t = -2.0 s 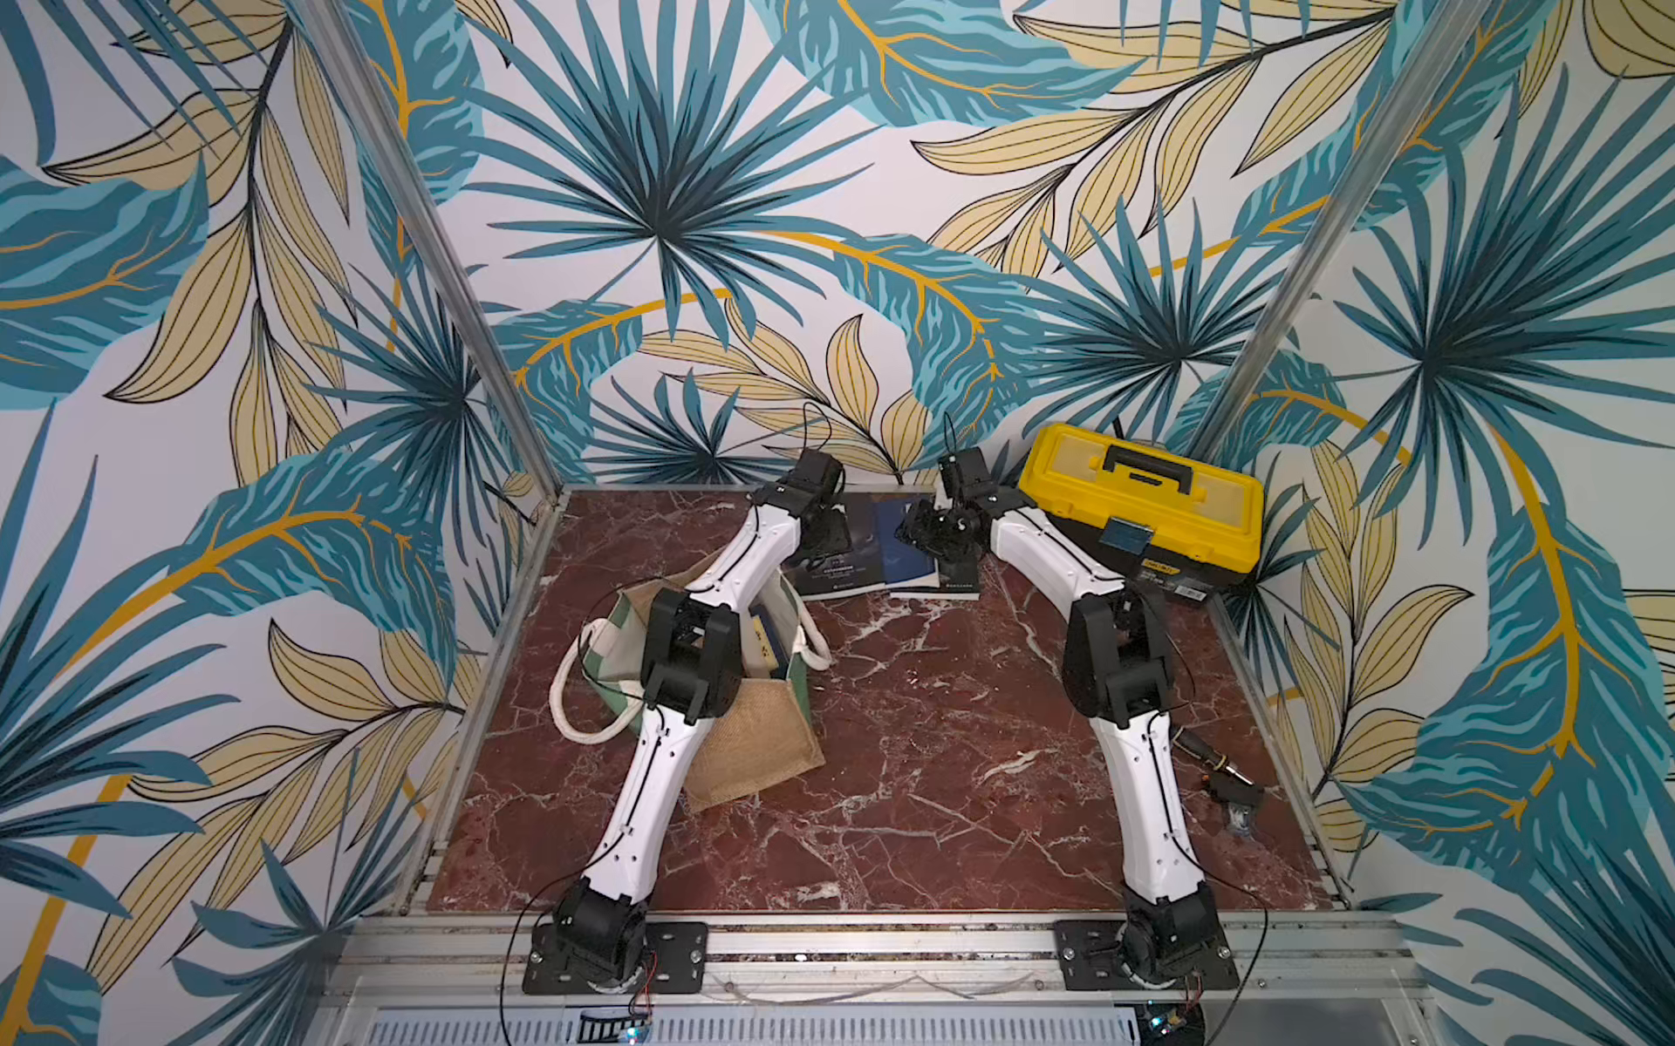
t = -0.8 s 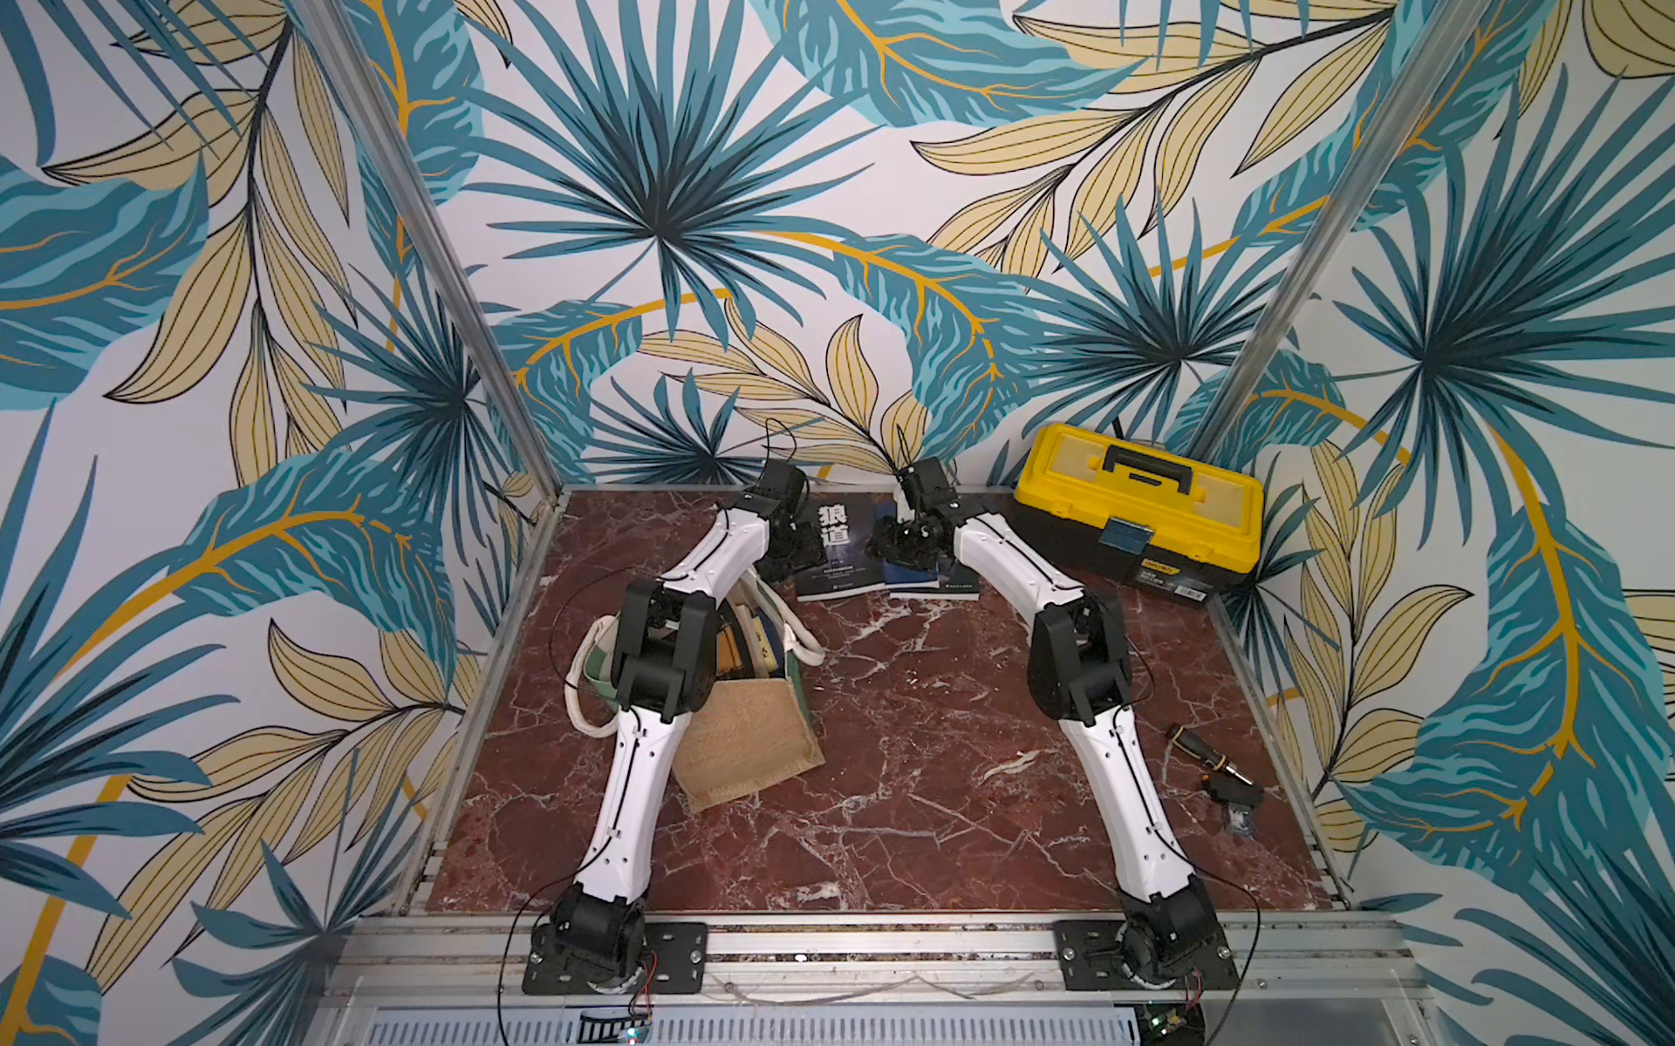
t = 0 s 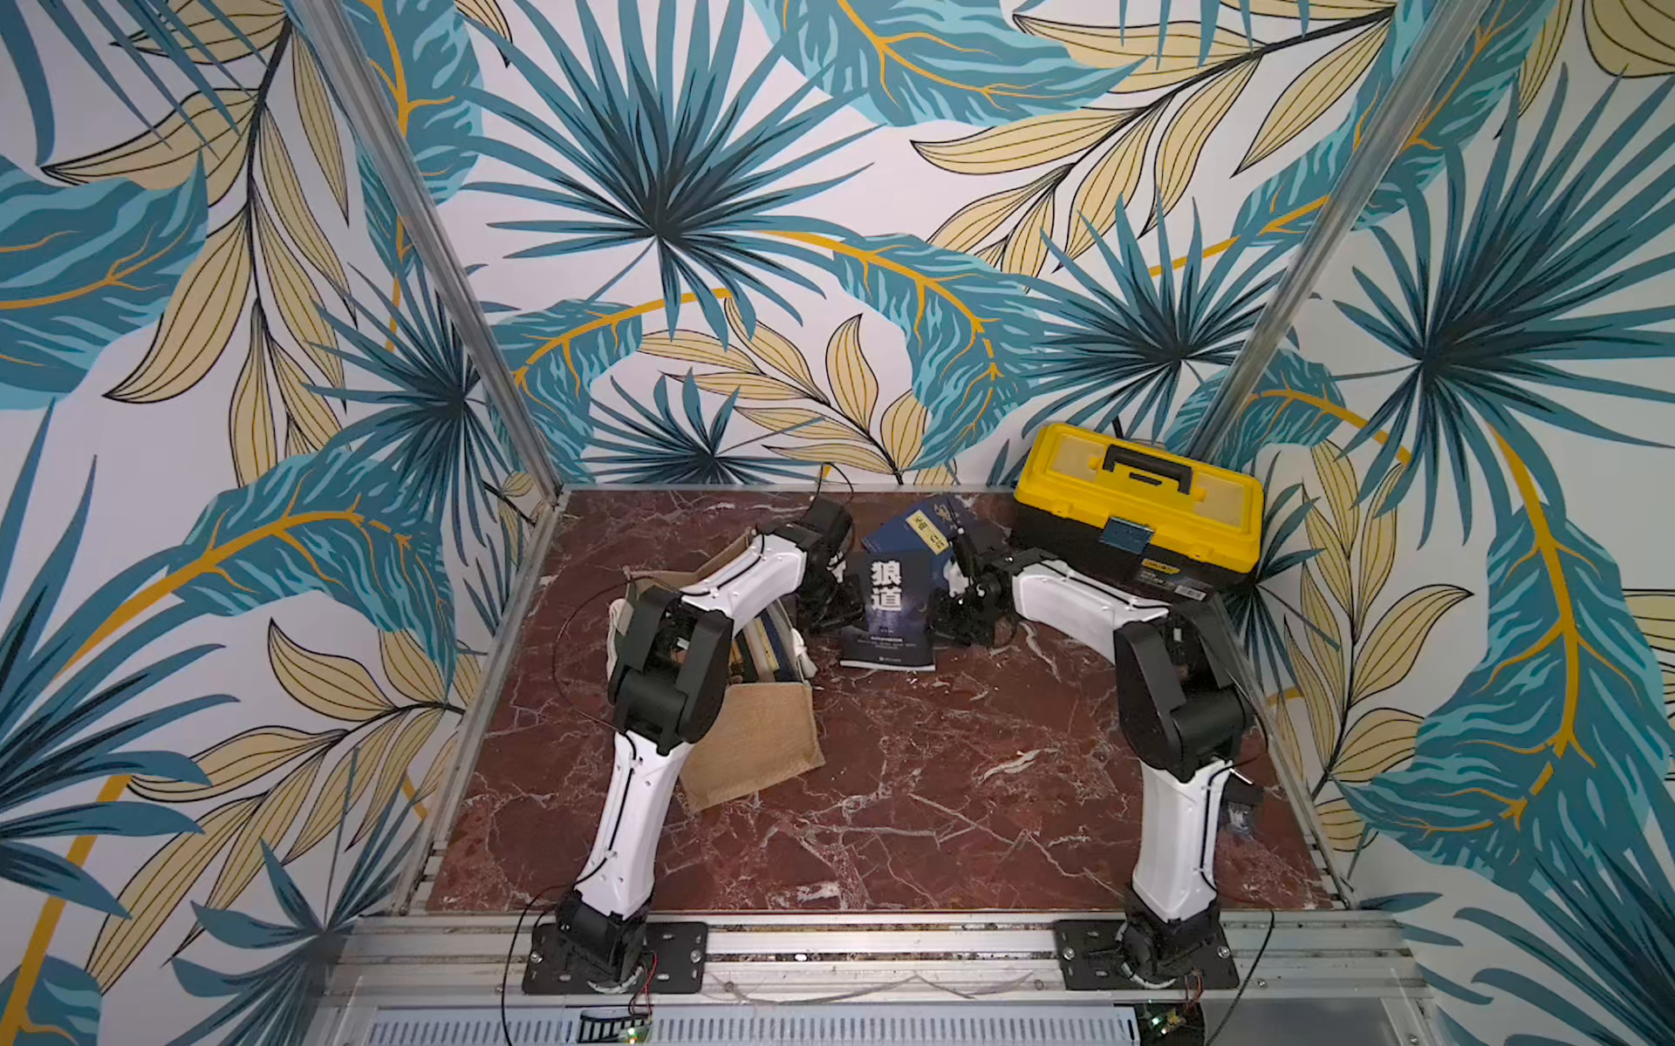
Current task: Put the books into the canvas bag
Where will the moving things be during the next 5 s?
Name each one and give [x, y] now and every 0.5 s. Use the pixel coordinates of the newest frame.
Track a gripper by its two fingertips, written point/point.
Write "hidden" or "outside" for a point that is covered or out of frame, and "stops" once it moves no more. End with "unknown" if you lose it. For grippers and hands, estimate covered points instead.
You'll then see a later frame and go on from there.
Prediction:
dark wolf-cover book: [887, 612] [907, 659] [919, 685] [921, 683] [935, 677] [933, 655] [915, 612] [741, 595] [564, 643] [575, 657] [638, 625]
robot's left gripper: [847, 635]/[871, 628] [891, 713]/[920, 709] [858, 677]/[893, 666] [878, 673]/[899, 664] [924, 661]/[938, 655] [919, 678]/[925, 676] [890, 616]/[898, 616] [682, 617]/[691, 617] [553, 695]/[560, 693] [571, 696]/[579, 693] [628, 652]/[637, 649]
robot's right gripper: [927, 639]/[930, 640] [957, 700]/[978, 706] [943, 696]/[969, 703] [948, 695]/[966, 701] [956, 696]/[974, 703] [961, 700]/[984, 707] [959, 634]/[988, 644] [852, 575]/[882, 578] [757, 611]/[790, 609] [746, 615]/[783, 608] [781, 627]/[782, 627]

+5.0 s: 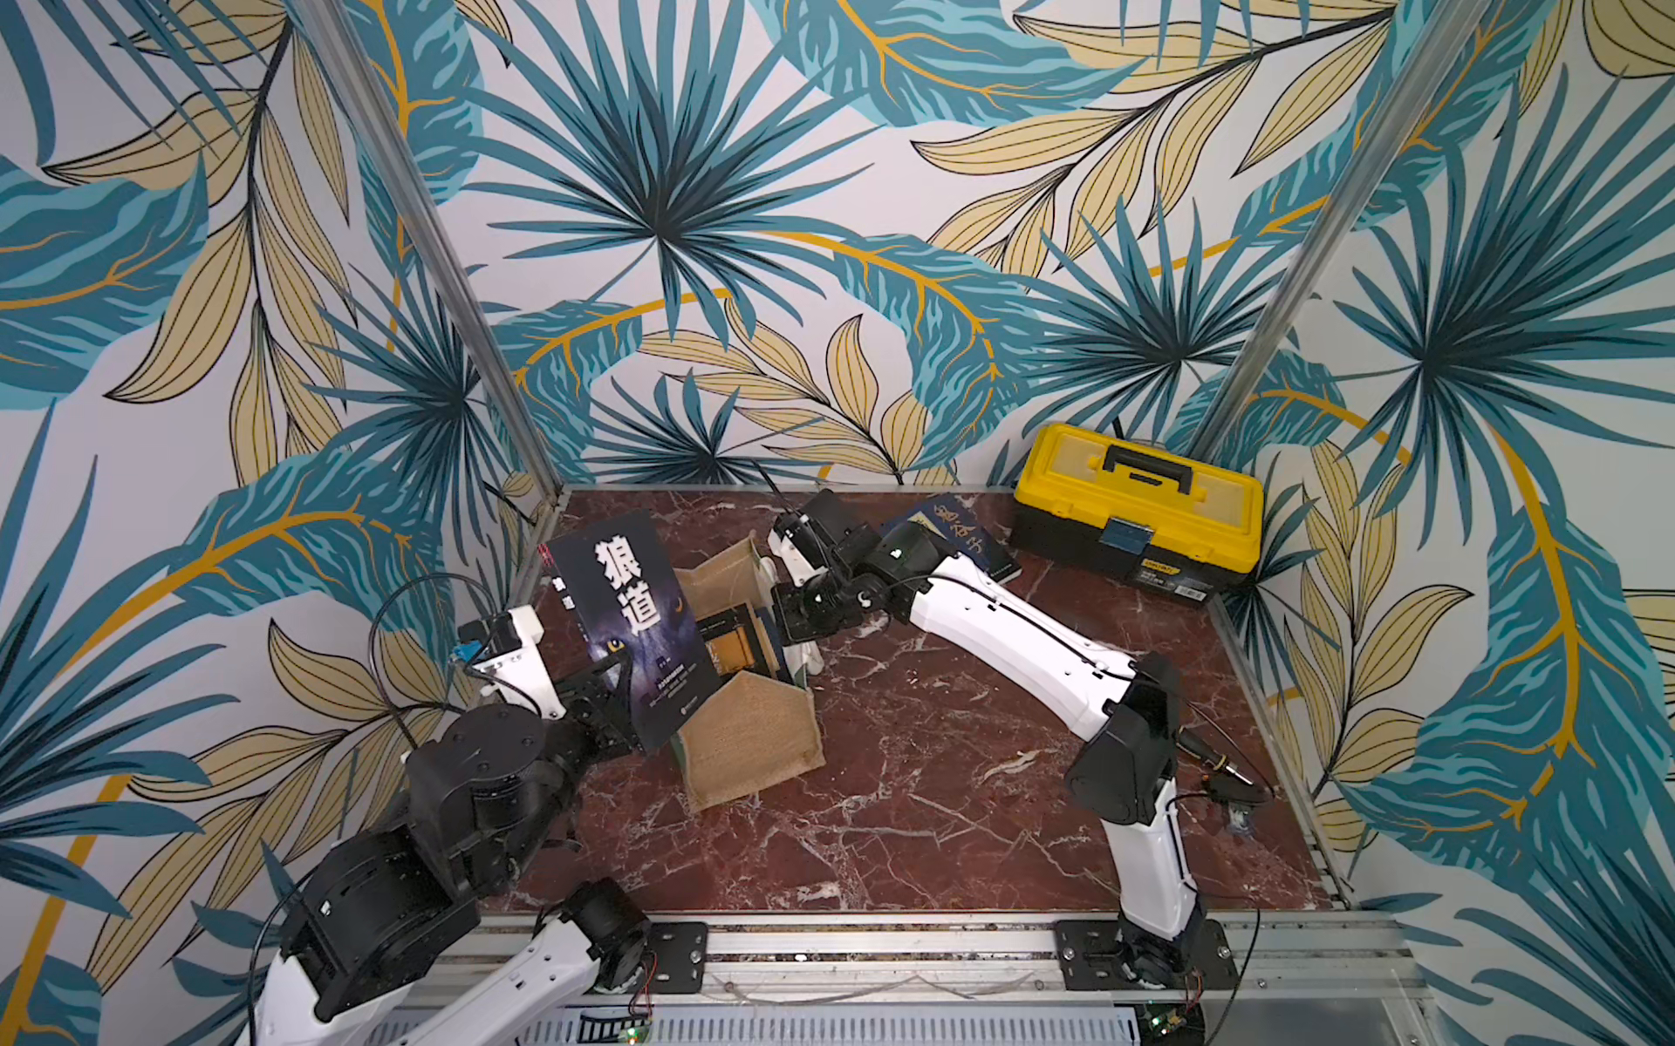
dark wolf-cover book: [633, 628] [707, 591] [738, 626] [750, 645] [753, 643] [749, 643] [732, 663] [732, 669] [736, 673] [738, 675] hidden
robot's left gripper: [623, 656]/[632, 653] [689, 606]/[698, 604] [728, 649]/[737, 647] [732, 665]/[741, 663] [755, 649]/[763, 645] [729, 652]/[748, 643] [697, 627]/[727, 614] [709, 637]/[739, 626] [844, 585]/[880, 586] [909, 592]/[945, 592] [880, 582]/[910, 573]
robot's right gripper: [779, 627]/[781, 627] [803, 644]/[804, 644] [805, 645]/[806, 645] [806, 646]/[807, 645] [810, 641]/[811, 641] [811, 641]/[812, 641] [809, 642]/[811, 642] [797, 630]/[819, 627] [918, 549]/[955, 554] [948, 543]/[987, 547] [944, 546]/[979, 550]

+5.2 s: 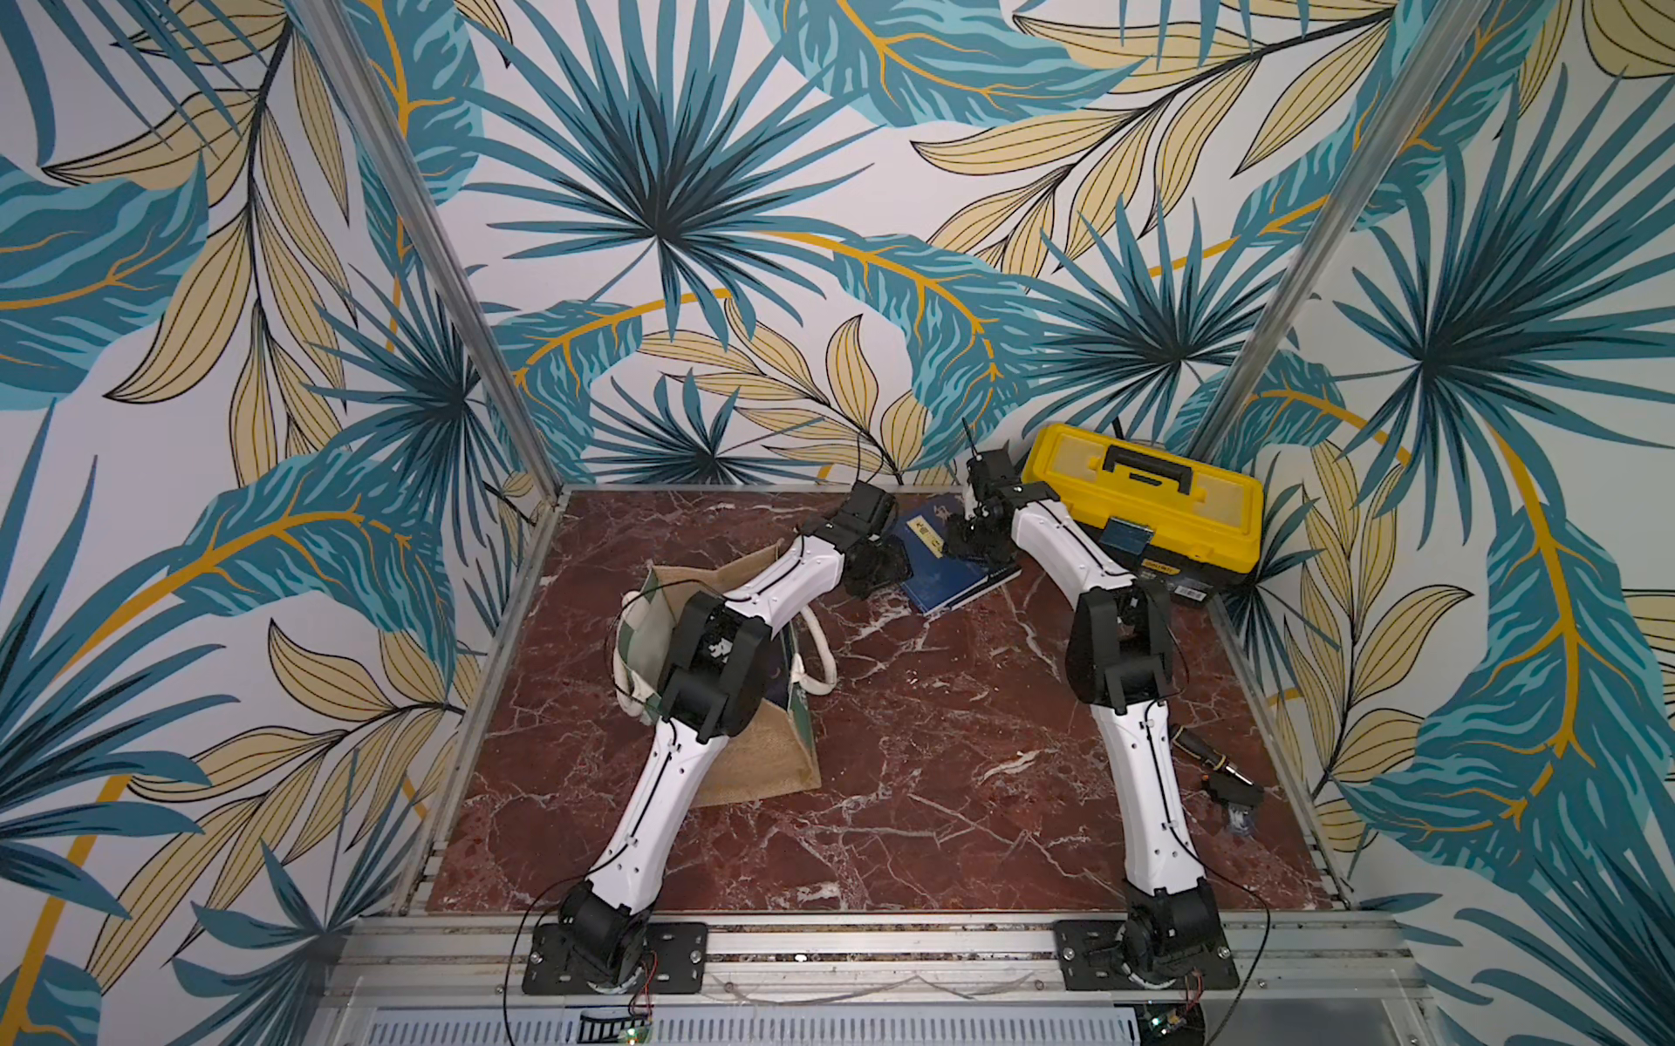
blue book with yellow label: [934, 557] [925, 571] [930, 601] [918, 616] [893, 575] [824, 555] [689, 565] [699, 595] [761, 615] [757, 626] [761, 640]
dark book with a man's portrait: [958, 552] [963, 568] [966, 601] [957, 622] stops
robot's left gripper: [881, 581]/[909, 569] [897, 591]/[915, 579] [914, 612]/[918, 610] [906, 637]/[911, 636] [861, 595]/[866, 595] [805, 591]/[811, 593] [650, 617]/[657, 616] [688, 632]/[695, 632] [742, 633]/[748, 632] [738, 653]/[744, 652] [749, 667]/[755, 665]
robot's right gripper: [944, 552]/[970, 556] [953, 581]/[964, 584] [954, 626]/[964, 629] [953, 682]/[972, 688] [955, 595]/[974, 603] [910, 568]/[926, 574] [805, 604]/[838, 604] [795, 627]/[810, 624] [822, 627]/[823, 626] stops

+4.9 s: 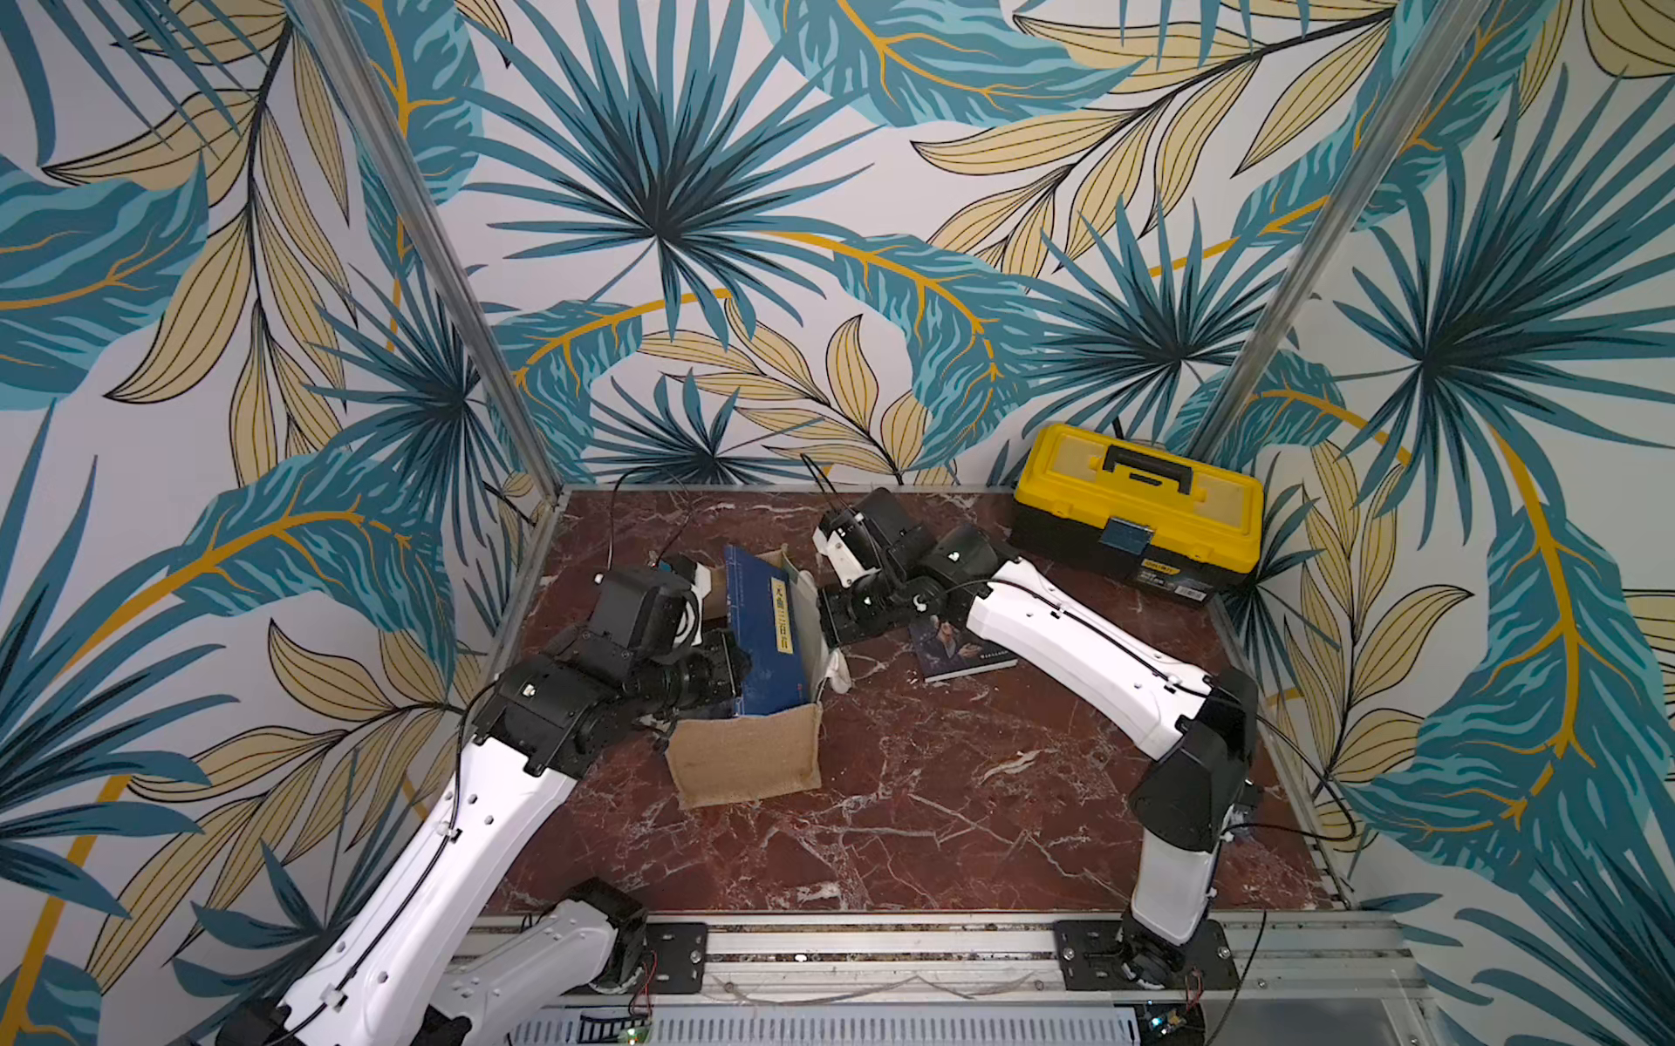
blue book with yellow label: [764, 635] [754, 654] [751, 655] [749, 656] [728, 662] stops
robot's left gripper: [743, 663]/[749, 662] [741, 682]/[746, 680] [692, 658]/[717, 647] [736, 651]/[761, 643] [727, 671]/[757, 661] [772, 587]/[806, 584] [919, 595]/[959, 598] [901, 632]/[936, 624] stops
robot's right gripper: [825, 624]/[826, 623] [825, 623]/[826, 623] [820, 621]/[828, 618] [842, 602]/[864, 597] [921, 592]/[961, 593] [992, 584]/[1033, 595] [992, 612]/[1029, 624] [979, 619]/[1003, 629] [973, 622]/[990, 629] [975, 633]/[987, 638] [971, 639]/[990, 647]

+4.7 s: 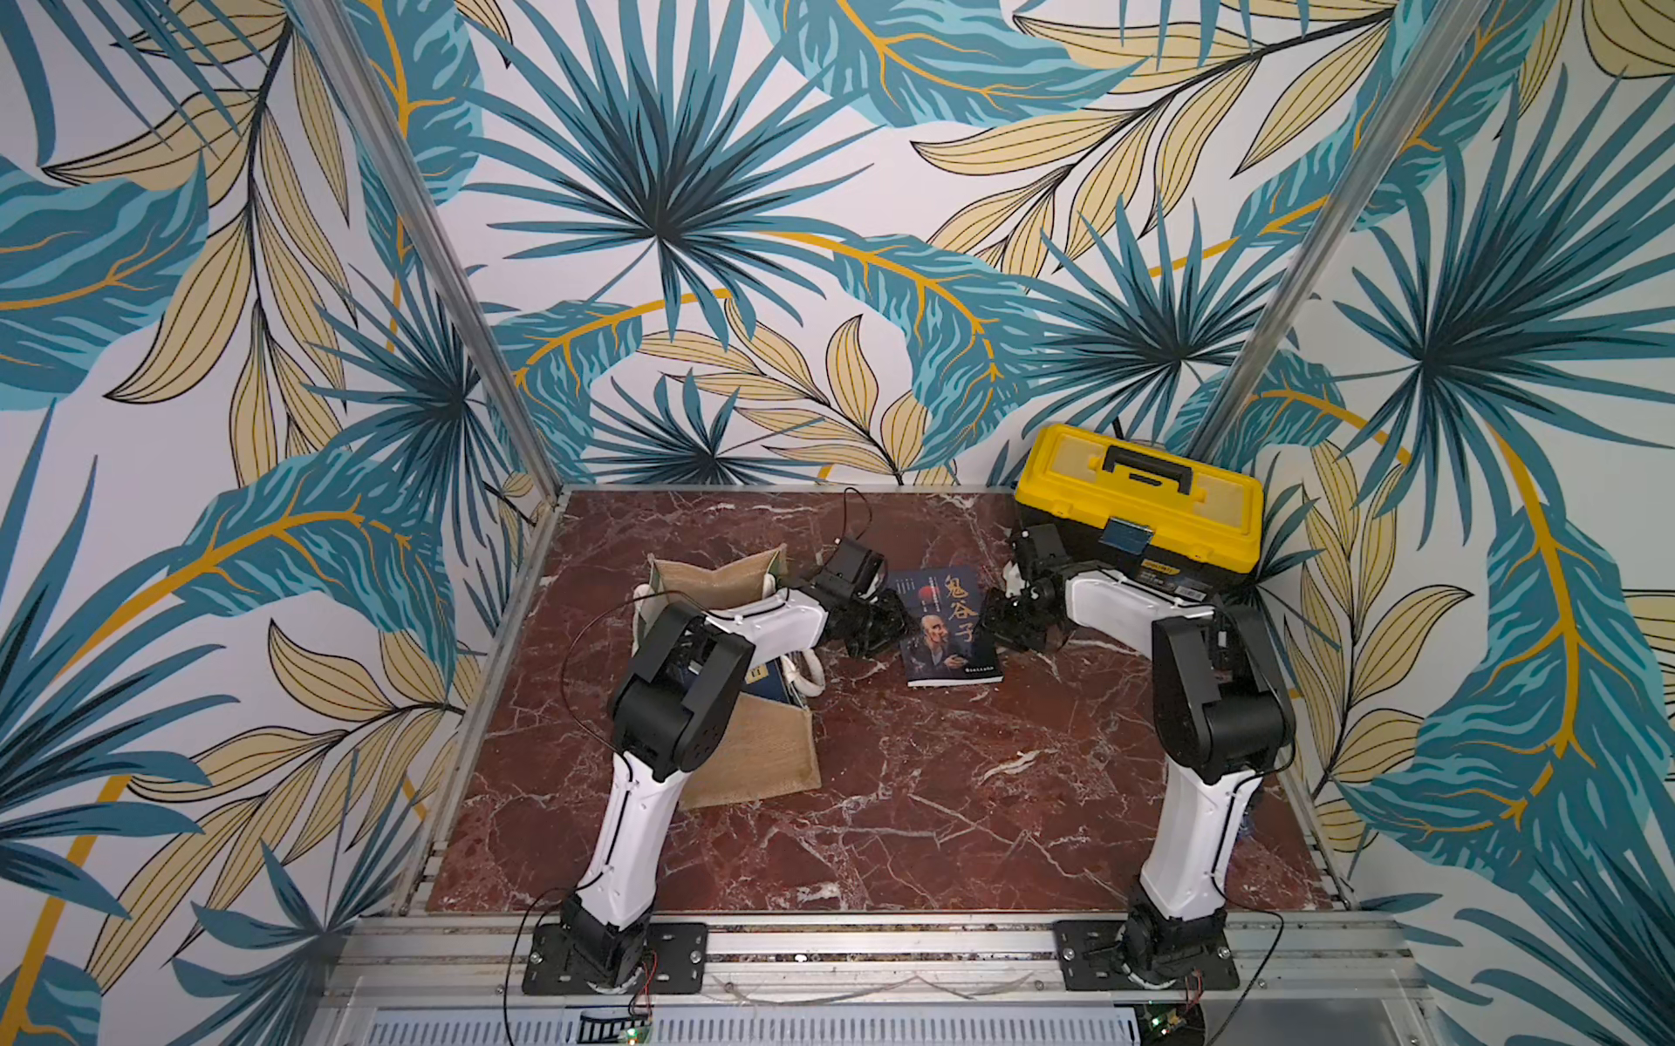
dark book with a man's portrait: [947, 628] [950, 628] [950, 629] [931, 582] [775, 566] [537, 591] [625, 619] [778, 615] [762, 635] [758, 644] [755, 652]
robot's left gripper: [904, 641]/[922, 630] [922, 638]/[937, 629] [937, 644]/[943, 640] [926, 614]/[933, 612] [812, 569]/[820, 569] [576, 659]/[585, 657] [658, 650]/[667, 648] [766, 660]/[774, 659] [744, 682]/[752, 680] [759, 685]/[766, 683] [727, 678]/[757, 667]
robot's right gripper: [972, 635]/[987, 641] [969, 641]/[988, 649] [963, 645]/[982, 653] [967, 612]/[989, 620] [895, 577]/[922, 582] [754, 612]/[784, 609] [811, 623]/[812, 623] [845, 628]/[846, 628] stops

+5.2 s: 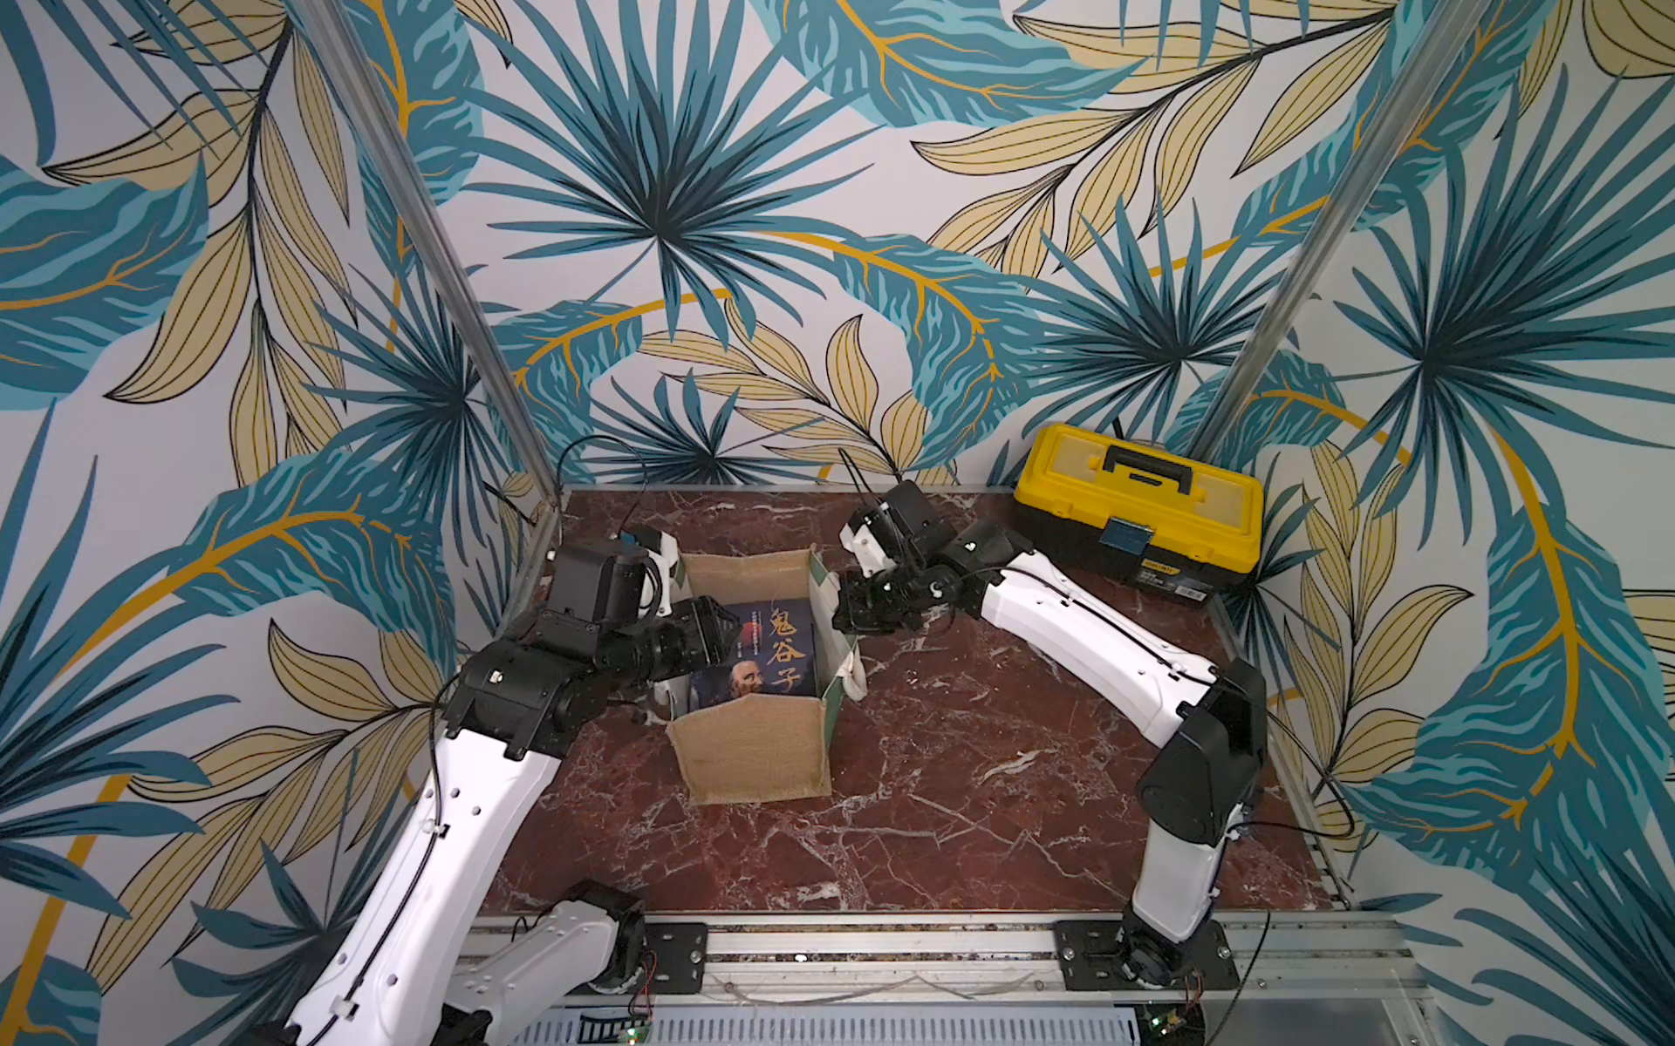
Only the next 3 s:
robot's left gripper: [704, 635]/[738, 624] [650, 636]/[701, 622] [541, 645]/[622, 624] [572, 679]/[639, 655] [576, 657]/[643, 642] [620, 639]/[682, 634] [624, 634]/[685, 632]
robot's right gripper: [836, 621]/[837, 621] [865, 586]/[890, 588] [981, 585]/[1053, 583] [1062, 640]/[1136, 647] [1081, 625]/[1148, 638] stops

